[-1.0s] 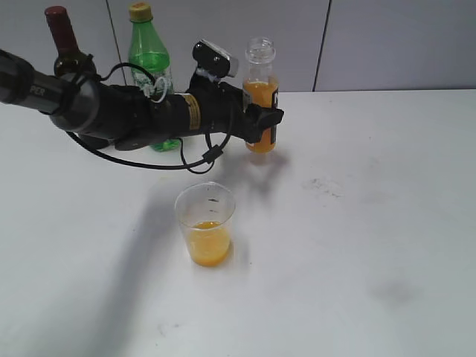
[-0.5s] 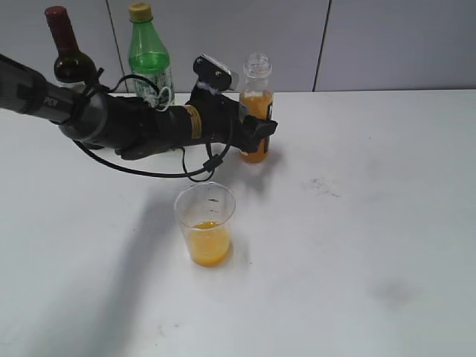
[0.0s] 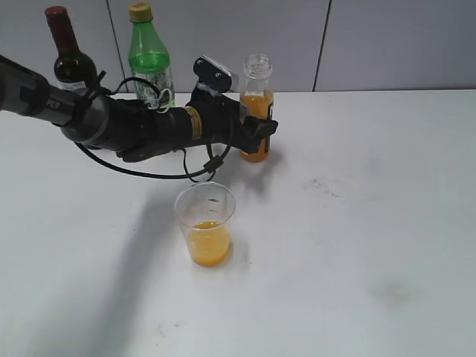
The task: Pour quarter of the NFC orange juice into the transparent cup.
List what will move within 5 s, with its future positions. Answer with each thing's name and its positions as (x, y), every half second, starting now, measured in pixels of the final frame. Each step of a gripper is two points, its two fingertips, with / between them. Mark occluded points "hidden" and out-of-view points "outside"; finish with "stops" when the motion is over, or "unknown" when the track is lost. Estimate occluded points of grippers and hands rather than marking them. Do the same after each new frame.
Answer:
NFC orange juice bottle: (257, 112) (250, 109) (243, 116) stops
robot's left gripper: (253, 113)/(271, 126) (247, 109)/(265, 123) (244, 106)/(263, 122) (218, 103)/(232, 121) (204, 91)/(219, 104) (187, 92)/(204, 101) (111, 18)/(141, 32) outside outside outside outside

